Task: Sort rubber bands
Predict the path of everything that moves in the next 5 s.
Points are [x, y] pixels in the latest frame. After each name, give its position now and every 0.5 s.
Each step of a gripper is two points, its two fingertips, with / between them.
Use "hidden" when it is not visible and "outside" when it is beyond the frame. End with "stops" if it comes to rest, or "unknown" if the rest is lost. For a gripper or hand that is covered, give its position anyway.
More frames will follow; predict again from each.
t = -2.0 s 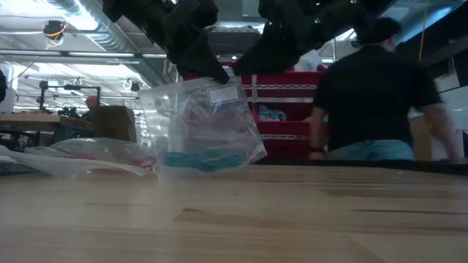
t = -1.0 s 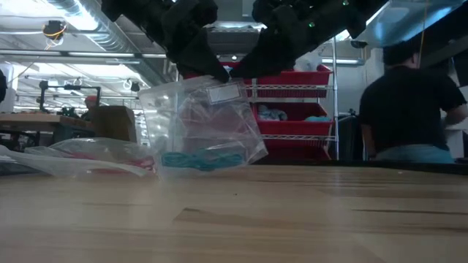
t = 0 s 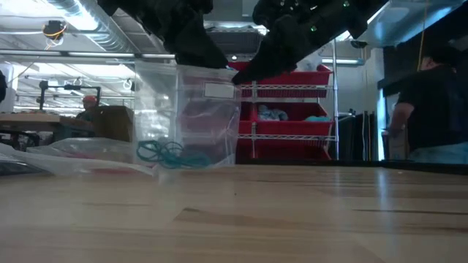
clear zip bag with teal rubber bands: [186, 117] [186, 117] [185, 119] [182, 123] [179, 128] [179, 126] [185, 111] [189, 102] [189, 102] [188, 103] [197, 111]
robot's left gripper: [225, 70]/[226, 64] [226, 73]/[225, 67] [227, 76]/[226, 73] [226, 75]/[226, 74] [221, 77]/[221, 77] [199, 92]/[199, 91] [211, 67]/[211, 66] [212, 55]/[212, 55] [214, 54]/[214, 54] [214, 54]/[214, 54] [205, 65]/[205, 64]
robot's right gripper: [234, 84]/[234, 84] [234, 83]/[234, 83] [234, 83]/[234, 83] [234, 83]/[234, 83] [235, 82]/[235, 82] [245, 78]/[245, 78] [245, 72]/[246, 75] [243, 52]/[244, 58] [228, 55]/[228, 61] [223, 55]/[223, 57] [230, 67]/[230, 67]

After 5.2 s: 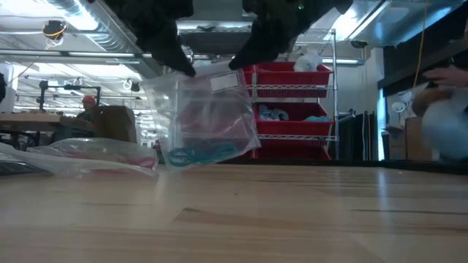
clear zip bag with teal rubber bands: [202, 115] [208, 121] [215, 125] [221, 129] stops
robot's left gripper: [194, 75]/[194, 74] [157, 100]/[156, 100] [154, 104]/[151, 103] [182, 59]/[181, 56] [190, 49]/[189, 45] [157, 30]/[157, 29] [143, 49]/[143, 49] [132, 23]/[132, 22] [124, 11]/[124, 11] [125, 59]/[125, 59] [128, 68]/[128, 68]
robot's right gripper: [231, 69]/[231, 69] [235, 72]/[235, 72] [236, 75]/[236, 75] [253, 51]/[257, 51] [250, 38]/[253, 42] [292, 17]/[291, 23] [315, 44]/[314, 45] [314, 41]/[314, 41] [314, 43]/[314, 43] [317, 52]/[317, 52] [322, 60]/[321, 60]

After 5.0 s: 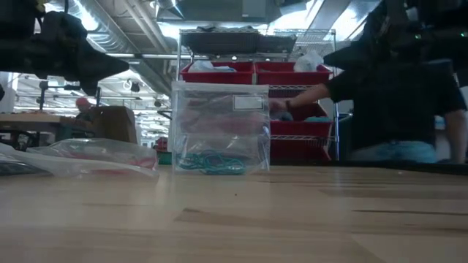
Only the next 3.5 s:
robot's right gripper: [322, 60]/[321, 60] [333, 87]/[333, 87] [354, 76]/[354, 76] [367, 65]/[366, 65] [365, 76]/[365, 76] stops

